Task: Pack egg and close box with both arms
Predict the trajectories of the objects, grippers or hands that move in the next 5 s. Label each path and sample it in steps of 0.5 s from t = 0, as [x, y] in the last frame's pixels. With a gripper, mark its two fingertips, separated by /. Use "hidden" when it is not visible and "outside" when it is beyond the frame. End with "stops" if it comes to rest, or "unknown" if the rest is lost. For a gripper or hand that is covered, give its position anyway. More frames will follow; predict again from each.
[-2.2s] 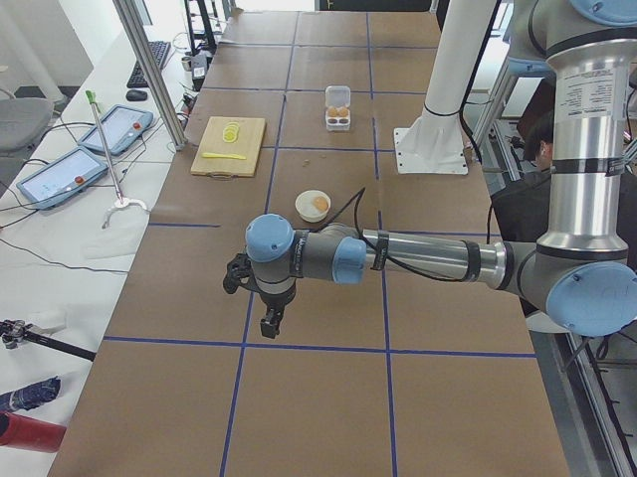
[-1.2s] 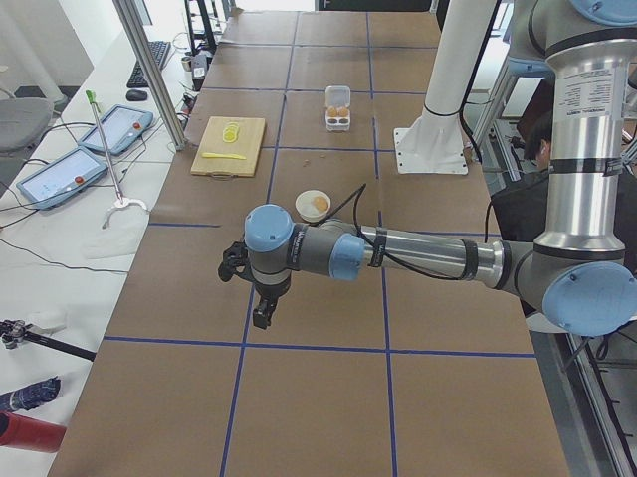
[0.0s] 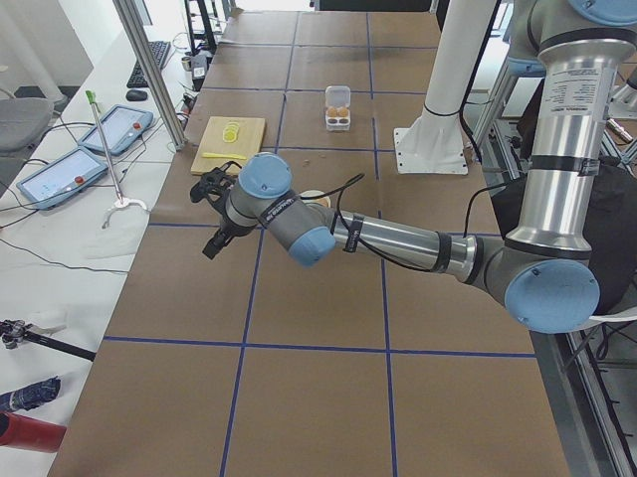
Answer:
robot's left gripper: [213, 252]/[237, 228] [241, 213]/[262, 189] [271, 199]/[288, 178] [295, 200]/[311, 182] [302, 208]/[317, 192] [302, 209]/[315, 195] [304, 210]/[317, 196] [308, 210]/[320, 197] [310, 213]/[322, 200] stops

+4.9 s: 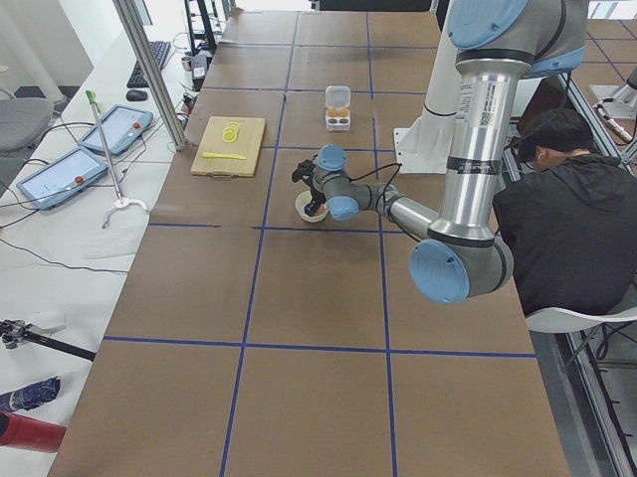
brown egg: [320, 203] [320, 205] [320, 206] [312, 193] [304, 175] [298, 148] [302, 129] [313, 117] [324, 105] [331, 106] [335, 110]
robot's left gripper: [311, 215]/[322, 203] [311, 215]/[322, 204] [312, 212]/[320, 204] [310, 202]/[318, 194] [300, 180]/[309, 172] [298, 145]/[309, 139] [298, 115]/[309, 110] [316, 102]/[327, 98] [324, 102]/[334, 100] [330, 104]/[340, 103] [336, 109]/[346, 108]

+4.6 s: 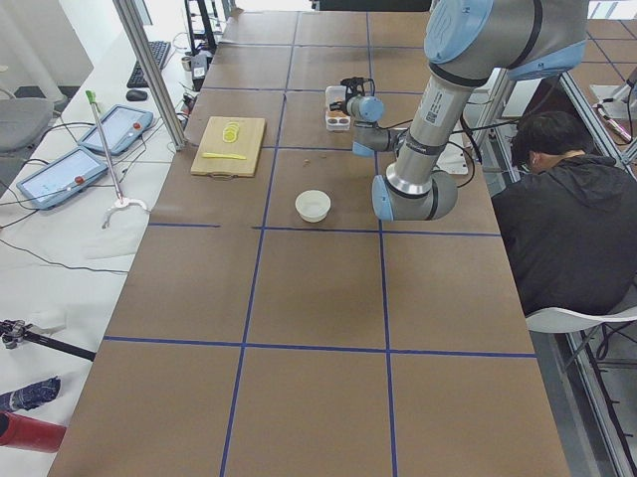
brown egg: [332, 107] [335, 111] [338, 115] [340, 118] stops
robot's left gripper: [333, 105]/[343, 104] [337, 110]/[347, 109] [337, 113]/[347, 112] [339, 113]/[349, 112] [340, 113]/[352, 112] [339, 111]/[355, 110] [329, 101]/[345, 99] [318, 91]/[338, 81] [282, 110]/[302, 96] [242, 162]/[262, 146] [253, 257]/[270, 235]

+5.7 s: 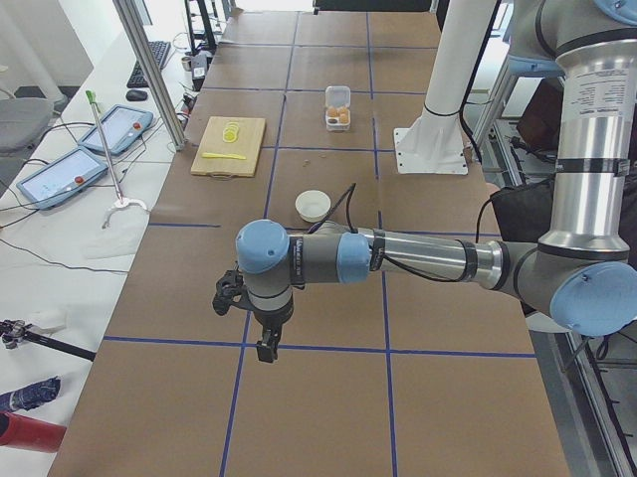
robot's right gripper: [316, 16]/[314, 9] [324, 42]/[322, 36] [333, 79]/[331, 71] [334, 98]/[333, 92] [331, 97]/[331, 91] [321, 85]/[322, 76] [316, 51]/[313, 41] [323, 17]/[317, 7] [335, 5]/outside stops

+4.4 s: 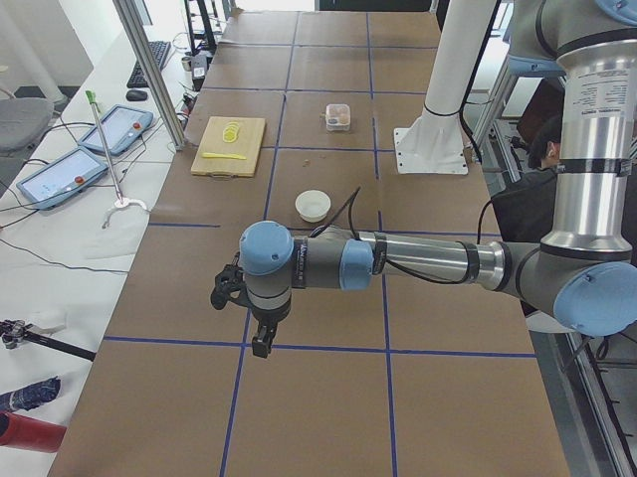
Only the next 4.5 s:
robot's left gripper: [267, 350]/[280, 313] [272, 360]/[283, 323] [274, 361]/[285, 324] [284, 355]/[296, 320] [284, 351]/[296, 317] stops

